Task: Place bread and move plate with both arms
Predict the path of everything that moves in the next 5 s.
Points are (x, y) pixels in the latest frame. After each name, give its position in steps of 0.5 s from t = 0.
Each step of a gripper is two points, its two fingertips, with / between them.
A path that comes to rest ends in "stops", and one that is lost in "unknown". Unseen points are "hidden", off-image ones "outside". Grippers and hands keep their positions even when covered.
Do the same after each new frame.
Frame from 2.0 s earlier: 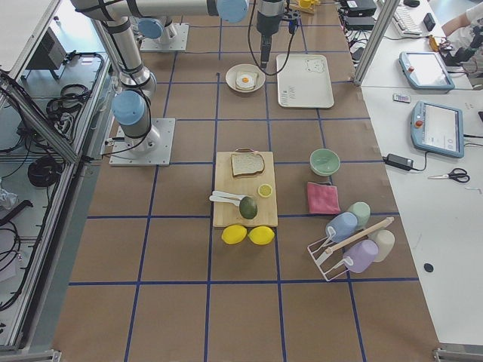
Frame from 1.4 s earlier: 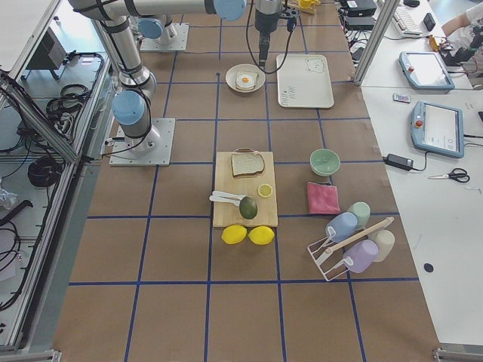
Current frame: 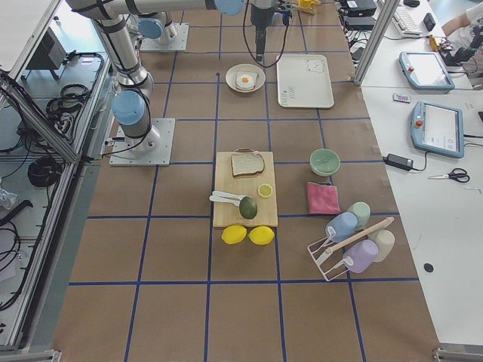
robot's right gripper: (259, 46)/(259, 61) (259, 55)/(258, 70) (259, 79)/(258, 95) (262, 111)/(260, 124) (259, 134)/(257, 144) (258, 145)/(256, 154) (257, 150)/(254, 157) (254, 152)/(252, 159) (253, 155)/(251, 160) (252, 157)/(252, 158) (251, 154)/(251, 154)

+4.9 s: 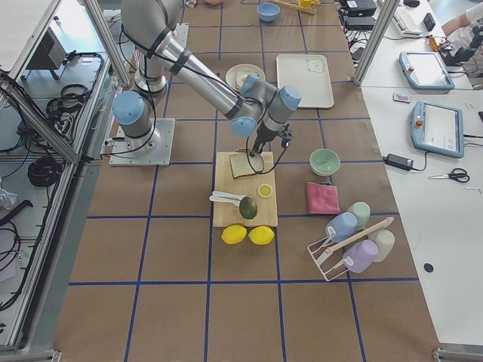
plain bread slice: (246, 164) (247, 138) (247, 111) (247, 85) (245, 79) (244, 77) stops
robot's left gripper: outside outside outside outside outside outside outside outside outside (250, 11)/(252, 22) (240, 34)/(244, 44)
robot's right gripper: (251, 155)/(251, 156) (255, 145)/(255, 146) (258, 114)/(258, 114) (255, 77)/(254, 77) (251, 64)/(251, 64) (252, 67)/(252, 67) (250, 69)/(250, 70) (256, 66)/(250, 70) (267, 54)/(258, 65) (270, 55)/(266, 68) (266, 54)/(270, 67)

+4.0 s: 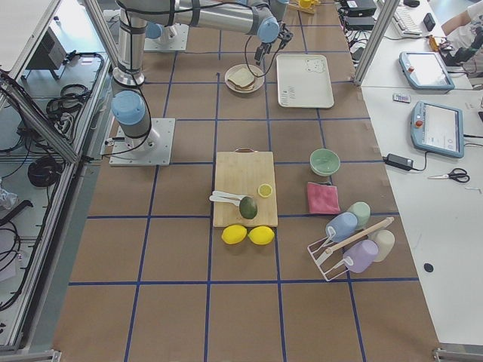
plain bread slice: (241, 78) (241, 78) (241, 78) (241, 78) (241, 78) (241, 77) (241, 76) (252, 72) (266, 67) (281, 61) (289, 65)
round cream plate: (245, 78) (245, 78) (245, 78) (245, 78) (245, 78) (245, 78) (245, 77) (255, 73) (270, 67) (284, 61) (292, 65)
bread slice with fried egg: (245, 80) (245, 80) (245, 80) (245, 80) (245, 80) (245, 80) (245, 79) (255, 75) (270, 69) (284, 63) (292, 67)
robot's left gripper: outside (249, 13)/(251, 23) (240, 35)/(243, 46) (234, 50)/(239, 60) (234, 59)/(240, 67) (236, 63)/(240, 69) (238, 66)/(238, 67) (242, 63)/(243, 64) (257, 55)/(257, 56) (276, 49)/(276, 49) (292, 54)/(293, 54)
robot's right gripper: (267, 54)/(258, 65) (270, 55)/(267, 68) (266, 54)/(270, 67) (266, 50)/(269, 64) (260, 49)/(263, 63) (257, 51)/(258, 65) (255, 50)/(255, 65) (254, 50)/(254, 65) (254, 51)/(254, 66) stops

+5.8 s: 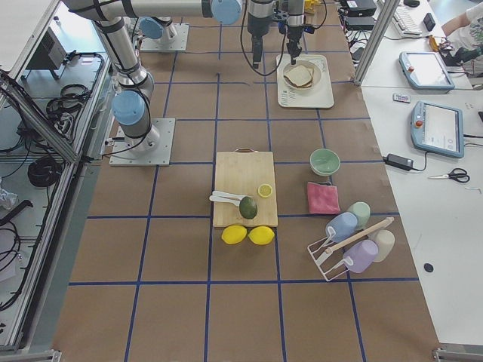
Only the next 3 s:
robot's left gripper: (294, 63)/(294, 64) (292, 59)/(296, 61) (282, 38)/(289, 42) (265, 11)/(271, 16) outside outside outside

